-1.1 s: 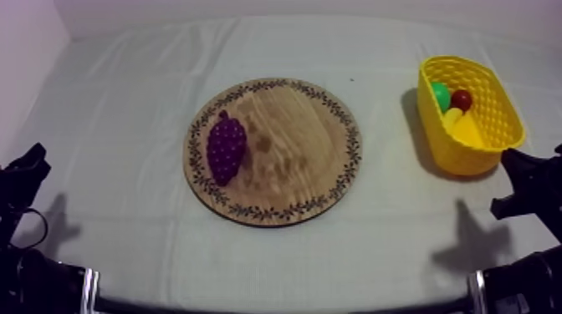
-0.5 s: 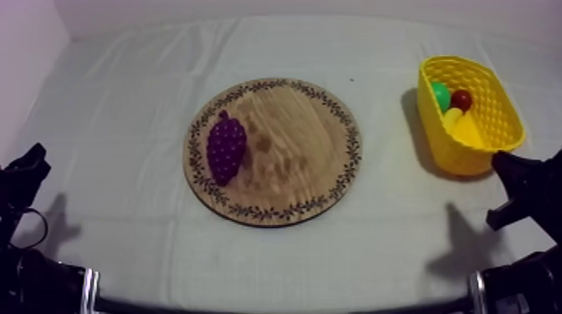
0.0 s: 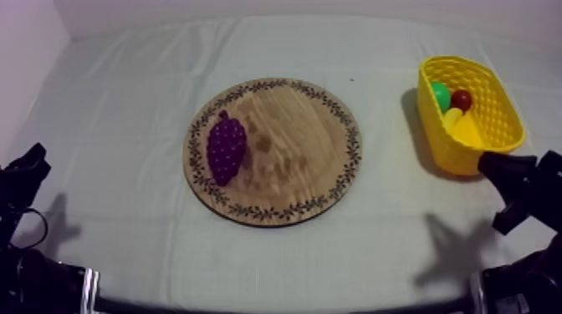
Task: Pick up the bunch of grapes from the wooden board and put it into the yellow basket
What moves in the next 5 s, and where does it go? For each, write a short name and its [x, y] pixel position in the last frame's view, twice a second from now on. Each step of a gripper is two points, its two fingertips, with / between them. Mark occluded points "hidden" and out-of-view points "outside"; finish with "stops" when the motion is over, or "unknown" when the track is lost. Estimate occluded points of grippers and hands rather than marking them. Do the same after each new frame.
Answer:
purple bunch of grapes: [227, 149] [227, 149] [227, 149] [227, 149] [227, 149] [227, 149] [227, 149] [227, 149] [227, 149] [227, 148] [226, 136]
robot's right gripper: [487, 161]/[487, 161] [480, 101]/[480, 101] [402, 33]/[403, 32] [300, 29]/[300, 29] [256, 34]/[273, 30] [230, 42]/[297, 30] [221, 96]/[287, 78] [202, 127]/[262, 108] [207, 148]/[262, 128] [212, 152]/[251, 137] [214, 139]/[252, 126]

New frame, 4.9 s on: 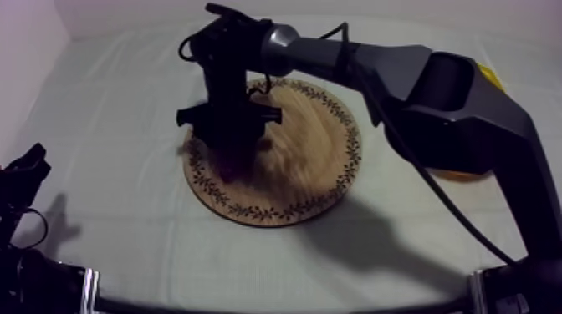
purple bunch of grapes: [229, 146] [217, 88] [254, 41] [355, 32] [422, 41] [466, 62] [480, 106] [474, 129] stops
robot's right gripper: [217, 146]/[255, 133] [198, 85]/[244, 74] [210, 31]/[263, 22] [318, 24]/[362, 18] [437, 33]/[474, 31] [473, 54]/[507, 53] [454, 89]/[489, 85] [449, 87]/[496, 81] [489, 73]/[509, 73] [511, 120]/[513, 119] [506, 164]/[507, 163]

